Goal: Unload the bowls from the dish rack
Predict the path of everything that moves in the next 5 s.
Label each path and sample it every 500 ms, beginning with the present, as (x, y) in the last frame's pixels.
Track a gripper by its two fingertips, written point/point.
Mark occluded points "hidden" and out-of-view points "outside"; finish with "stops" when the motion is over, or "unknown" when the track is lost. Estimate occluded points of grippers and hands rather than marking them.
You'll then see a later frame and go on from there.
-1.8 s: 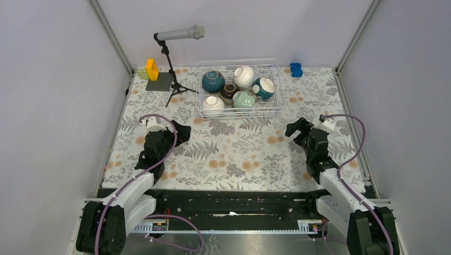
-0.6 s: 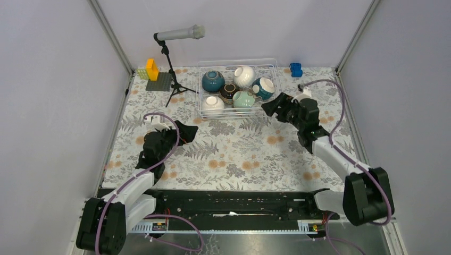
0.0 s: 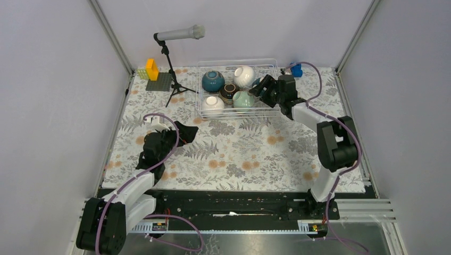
pale green bowl: (244, 101) (242, 100) (240, 99) (238, 100) (236, 101) (234, 100) (233, 100) (256, 106) hidden (290, 132) (291, 133)
robot's right gripper: (250, 91)/(260, 98) (243, 93)/(250, 99) (239, 94)/(243, 98) (237, 95)/(241, 98) (238, 95)/(238, 96) (234, 93)/(235, 94) (227, 93)/(228, 93) (248, 98)/(249, 98) (285, 119)/(286, 119) (282, 127)/(284, 127) (283, 133)/(284, 133)

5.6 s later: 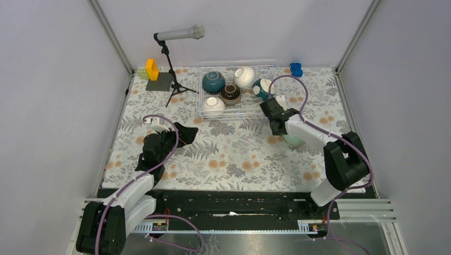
teal bowl with white interior: (264, 88) (264, 89) (264, 90) (264, 90) hidden hidden hidden hidden hidden (263, 96) (263, 99)
robot's right gripper: (280, 131)/(287, 130) (266, 122)/(286, 119) (252, 97)/(272, 93) (250, 88)/(267, 80) (252, 94)/(267, 84) (255, 93)/(267, 85) (254, 94)/(269, 84) (254, 93)/(267, 85) (258, 92)/(272, 85) (256, 90)/(271, 84) (255, 93)/(269, 89)

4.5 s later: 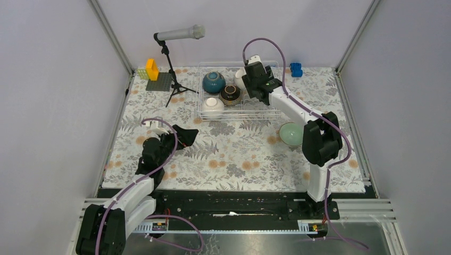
teal bowl with white interior: (263, 96) (263, 99) (269, 100) (270, 101) (270, 99) (270, 95) (271, 92) (256, 95) (239, 99) (232, 103) (229, 109)
robot's left gripper: (185, 132)/(197, 129) (185, 132)/(197, 129) (185, 132)/(197, 129) (185, 132)/(197, 130) (185, 132)/(197, 130) (185, 132)/(197, 129) (186, 133)/(198, 130) (188, 133)/(199, 130) (200, 116)/(212, 112) (210, 120)/(223, 116) (209, 120)/(223, 116)
robot's right gripper: (256, 90)/(271, 85) (255, 94)/(270, 90) (262, 92)/(280, 91) (271, 92)/(284, 91) (274, 93)/(279, 91) (278, 91)/(280, 90) (277, 89)/(278, 89) (279, 81)/(280, 81) (251, 92)/(252, 92) (242, 96)/(243, 96) (243, 100)/(244, 100)

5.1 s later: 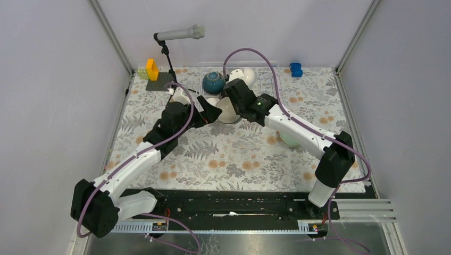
teal bowl with white interior: (228, 111) (225, 115) (223, 117) (221, 120) (206, 124) (188, 129) (175, 130) (175, 124) stops
robot's left gripper: (207, 115)/(221, 110) (208, 116)/(218, 112) (211, 114)/(216, 112) (214, 122)/(214, 122) (196, 127)/(196, 127) (170, 140)/(170, 140) (164, 141)/(164, 141) (166, 133)/(166, 132) (162, 129)/(169, 119) (168, 129)/(175, 119) (183, 120)/(194, 110)
robot's right gripper: (241, 103)/(243, 103) (238, 107)/(239, 106) (235, 109)/(237, 108) (231, 110)/(235, 108) (226, 111)/(245, 101) (228, 102)/(250, 97) (226, 101)/(246, 98) (227, 105)/(246, 102) (226, 101)/(244, 102) (216, 94)/(233, 98) (214, 97)/(229, 103)

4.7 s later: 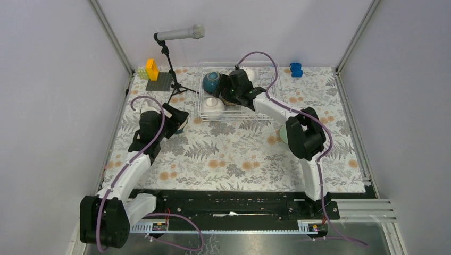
robot's left gripper: (177, 124)/(187, 113) (184, 117)/(196, 108) (189, 112)/(200, 105) (195, 111)/(203, 106) (197, 111)/(205, 107) (198, 113)/(206, 108) (197, 112)/(206, 107) (200, 112)/(208, 108) (196, 110)/(206, 105) stops
robot's right gripper: (214, 94)/(230, 99) (215, 100)/(230, 105) (212, 102)/(226, 109) (213, 102)/(225, 109) (214, 103)/(224, 109) (212, 102)/(225, 109) (211, 102)/(224, 110) (211, 102)/(224, 109) (213, 102)/(227, 107) (211, 101)/(224, 107) (214, 102)/(223, 108)

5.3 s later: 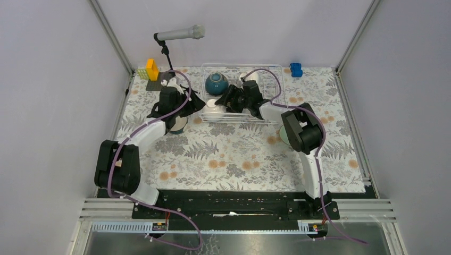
white bowl: (214, 108) (216, 102) (221, 96) (221, 91) (220, 89) (219, 86) (219, 87) (220, 87) (219, 88) (205, 97) (189, 108)
robot's left gripper: (193, 108)/(204, 103) (190, 107)/(202, 102) (194, 102)/(207, 96) (204, 94)/(212, 89) (211, 84)/(212, 82) (216, 84)/(214, 84) (220, 89)/(217, 86) (222, 87)/(221, 86) (224, 85)/(224, 85) (214, 89)/(214, 89) (203, 114)/(203, 114)
robot's right gripper: (216, 103)/(225, 109) (218, 95)/(228, 101) (224, 88)/(233, 94) (229, 79)/(235, 85) (229, 78)/(232, 82) (229, 75)/(228, 80) (227, 76)/(225, 87) (231, 77)/(226, 88) (236, 75)/(229, 88) (242, 75)/(239, 87) (246, 78)/(257, 86)

